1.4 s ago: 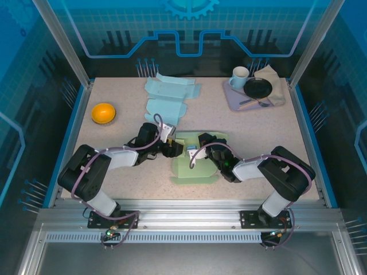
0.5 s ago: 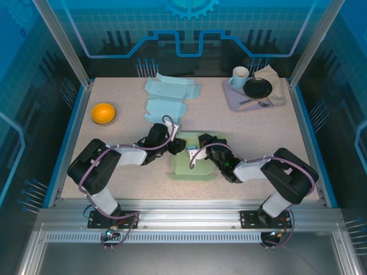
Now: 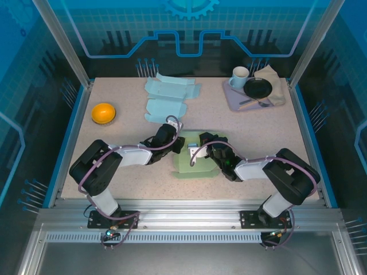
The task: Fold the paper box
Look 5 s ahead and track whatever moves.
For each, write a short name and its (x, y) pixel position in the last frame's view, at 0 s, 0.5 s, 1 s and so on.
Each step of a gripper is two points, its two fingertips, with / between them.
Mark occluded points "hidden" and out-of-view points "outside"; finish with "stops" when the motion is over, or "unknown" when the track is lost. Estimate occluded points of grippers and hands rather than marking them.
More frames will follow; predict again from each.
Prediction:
robot's left gripper: (177, 138)/(181, 139) (176, 139)/(181, 140) (175, 142)/(185, 144) (173, 151)/(184, 156) (161, 147)/(171, 149) (169, 151)/(177, 153) (178, 152)/(186, 155) (176, 150)/(184, 153) (174, 149)/(182, 152) (176, 145)/(180, 147) (175, 143)/(176, 143)

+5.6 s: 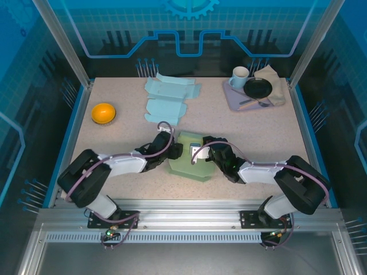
green paper box: (194, 156) (194, 158) (193, 159) (190, 157) (187, 154) stops
robot's left gripper: (166, 144)/(179, 146) (161, 137)/(174, 138) (163, 153)/(174, 156) (178, 140)/(181, 141) (169, 137)/(171, 138) (169, 139)/(170, 139) (169, 140)/(170, 140) (170, 141)/(171, 141) (169, 141)/(170, 141) stops
robot's right gripper: (204, 138)/(204, 138) (203, 140)/(203, 140) (203, 140)/(203, 140) (202, 141)/(202, 140) (213, 118)/(222, 110) (200, 133)/(209, 134) (193, 134)/(201, 137) (198, 133)/(203, 136) (216, 139)/(220, 140) (210, 142)/(213, 143) (199, 146)/(201, 147)

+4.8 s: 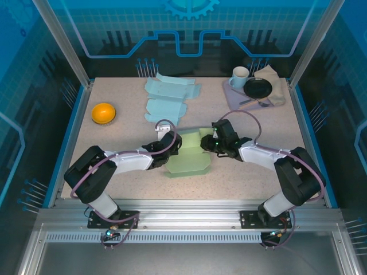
green paper box: (189, 151) (188, 152) (188, 153) (186, 157) (185, 157) (184, 158) (181, 158) (180, 158) (179, 158) (178, 157) (180, 155)
robot's right gripper: (202, 143)/(205, 144) (195, 149)/(197, 149) (203, 137)/(211, 137) (225, 140)/(230, 130) (214, 152)/(215, 142) (208, 150)/(210, 141) (203, 150)/(206, 140) (201, 152)/(207, 143) (197, 153)/(205, 145) (195, 154)/(204, 147) (204, 151)/(213, 144)

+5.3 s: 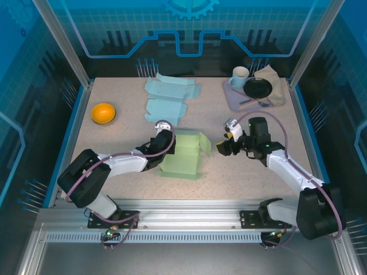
green paper box: (183, 154) (183, 154) (183, 154) (183, 155) (182, 154) (181, 154) (183, 153) (185, 152) (188, 151) stops
robot's left gripper: (166, 138)/(167, 138) (166, 139)/(167, 139) (167, 139)/(168, 140) (167, 139)/(168, 139) (167, 139)/(168, 139) (166, 140)/(167, 140) (167, 140)/(168, 140) (168, 141)/(169, 141) (169, 144)/(171, 144) (170, 144)/(171, 144) (174, 142)/(175, 142)
robot's right gripper: (216, 144)/(224, 136) (209, 152)/(214, 141) (209, 152)/(212, 140) (214, 153)/(217, 141) (206, 152)/(209, 141) (193, 150)/(199, 142) (191, 148)/(199, 142) (193, 145)/(202, 139) (201, 138)/(205, 137) (203, 137)/(208, 136) (208, 135)/(214, 134)

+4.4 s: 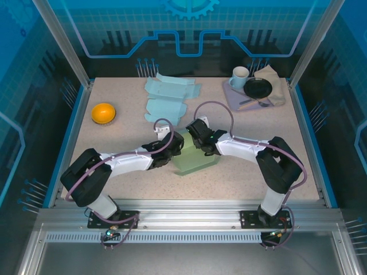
robot's right gripper: (203, 137)/(208, 135) (207, 136)/(213, 134) (205, 139)/(217, 137) (202, 144)/(212, 139) (197, 144)/(204, 139) (195, 139)/(198, 137) (201, 135)/(204, 134) (198, 138)/(203, 136) (199, 135)/(202, 135) (202, 138)/(210, 137) (198, 135)/(210, 132)

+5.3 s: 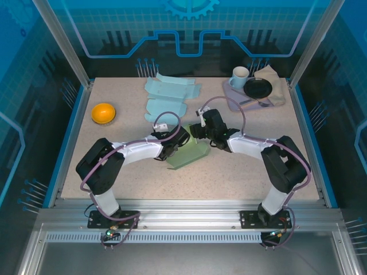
green paper box: (184, 146) (182, 144) (181, 144) (182, 146) (185, 146) (197, 141) (203, 140) (202, 144) stops
robot's left gripper: (161, 144)/(162, 144) (159, 142)/(160, 142) (159, 145)/(160, 144) (159, 149)/(160, 149) (157, 152)/(162, 147) (157, 146)/(170, 136) (126, 144)/(142, 140) (123, 153)/(139, 149) (152, 151)/(166, 152) (179, 135)/(187, 139) (185, 130)/(186, 131)
robot's right gripper: (193, 127)/(204, 123) (196, 128)/(207, 124) (212, 139)/(224, 140) (199, 146)/(206, 150) (204, 147)/(204, 147) (219, 132)/(219, 132) (223, 119)/(223, 119) (193, 133)/(193, 123) (206, 128)/(209, 115) (204, 134)/(205, 127) (203, 131)/(204, 129)

